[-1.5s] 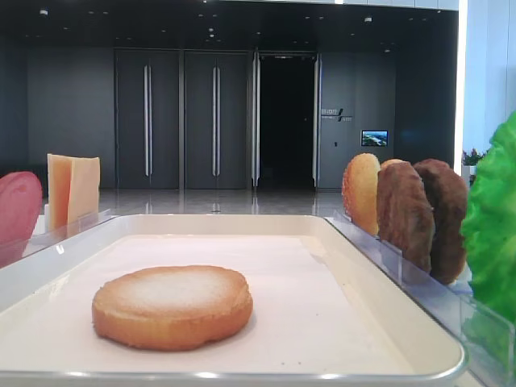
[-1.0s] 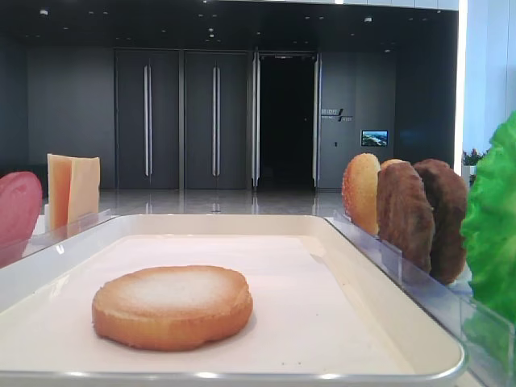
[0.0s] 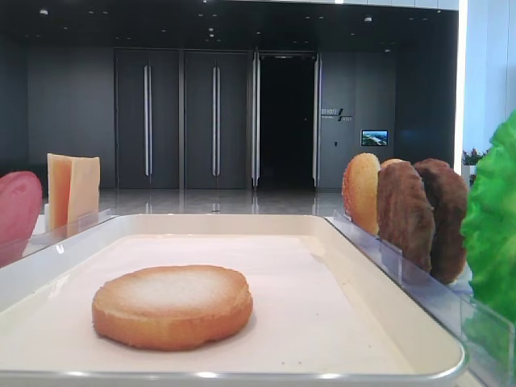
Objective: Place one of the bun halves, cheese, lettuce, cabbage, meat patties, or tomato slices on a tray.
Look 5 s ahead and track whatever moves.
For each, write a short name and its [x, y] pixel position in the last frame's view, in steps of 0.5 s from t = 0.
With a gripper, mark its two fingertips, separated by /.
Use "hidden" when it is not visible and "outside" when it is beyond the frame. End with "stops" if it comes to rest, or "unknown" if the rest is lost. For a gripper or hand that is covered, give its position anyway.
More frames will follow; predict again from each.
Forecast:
green lettuce leaf: [506, 221] [506, 221] [506, 221] [506, 221] [506, 221] [506, 221] [506, 221] [506, 221] [506, 221] [503, 217] [497, 204]
robot's right gripper: outside outside outside outside outside outside [514, 98]/outside outside outside outside outside

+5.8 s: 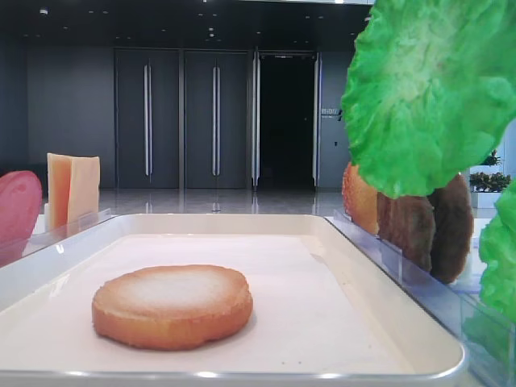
green lettuce leaf: [430, 85] [362, 102] [261, 98] [126, 90] [56, 140] [65, 197] [80, 208] [96, 220] [122, 230] [127, 237] [129, 245]
robot's right gripper: outside [398, 4]/[404, 7] [288, 9]/[293, 14] outside [101, 53]/[105, 59] [131, 113]/[135, 118] [130, 127]/[134, 132] [132, 139]/[135, 144] [156, 150]/[160, 154] [162, 159]/[166, 164] [169, 165]/[173, 169]

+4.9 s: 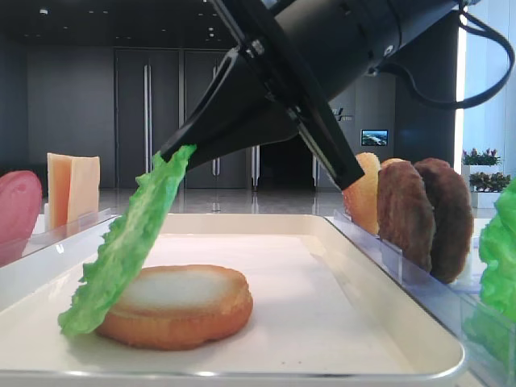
green lettuce leaf: [128, 242] [133, 253] [144, 254] [148, 260] [159, 271] [164, 282] [166, 289] stops
robot's right gripper: [166, 162]/[170, 167] [176, 174]/[180, 178] [190, 178]/[194, 182] [194, 183]/[200, 189] [187, 180]/[221, 210] [190, 154]/[243, 196] [249, 97]/[299, 133] [413, 59]/[458, 66] [483, 54]/outside outside outside

